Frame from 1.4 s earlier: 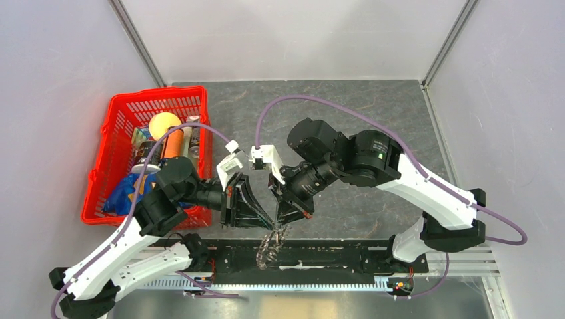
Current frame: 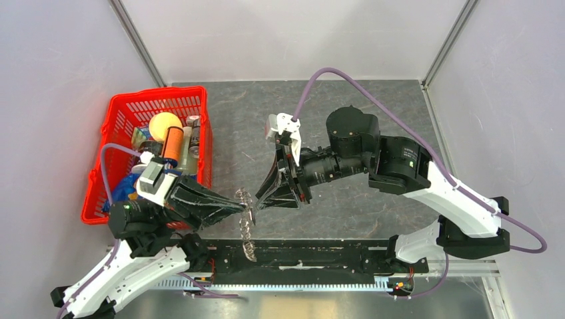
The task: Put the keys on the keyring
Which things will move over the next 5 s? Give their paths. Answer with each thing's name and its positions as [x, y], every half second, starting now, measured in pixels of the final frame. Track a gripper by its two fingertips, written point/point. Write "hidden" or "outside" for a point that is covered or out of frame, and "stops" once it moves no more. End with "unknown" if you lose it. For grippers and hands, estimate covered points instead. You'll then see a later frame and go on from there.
large metal keyring with small rings: [246, 225] [244, 219] [242, 217] [243, 215] [239, 215] [242, 215] [256, 208] [275, 191] [288, 180] [297, 170] [309, 157]
black-headed key: [252, 216] [251, 209] [250, 210] [249, 211] [245, 210] [245, 205] [256, 193] [279, 177] [293, 170] hidden hidden
robot's left gripper: [244, 204]/[244, 204] [241, 197]/[241, 197] [240, 194]/[240, 194] [240, 193]/[240, 193] [238, 194]/[238, 194] [239, 193]/[239, 193] [247, 185]/[247, 185] [284, 163]/[284, 163] [290, 161]/[290, 161] [291, 161]/[291, 161] [300, 167]/[300, 167]
robot's right gripper: [256, 204]/[256, 196] [253, 202]/[253, 195] [247, 202]/[247, 200] [247, 201]/[247, 201] [245, 202]/[245, 202] [243, 204]/[243, 203] [288, 198]/[290, 181] [310, 196]/[321, 181] [318, 205]/[335, 190] [324, 207]/[341, 193] [327, 210]/[344, 196]

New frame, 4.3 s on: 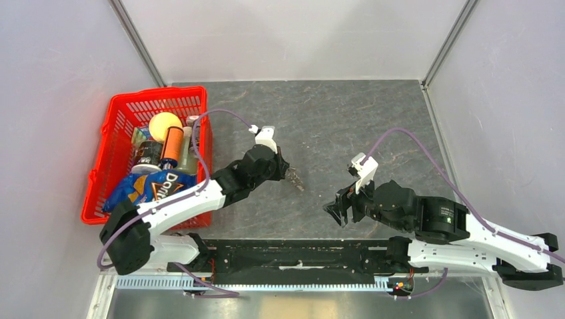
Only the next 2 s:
large metal keyring with small rings: [292, 176] [308, 158] stops
robot's left gripper: [288, 164]/[288, 164] [299, 165]/[299, 165] [296, 171]/[308, 171] [293, 157]/[311, 159] [256, 155]/[275, 162]
robot's right gripper: [324, 206]/[340, 191] [326, 209]/[343, 195] [327, 212]/[348, 196] [318, 202]/[342, 188] [308, 176]/[336, 164]

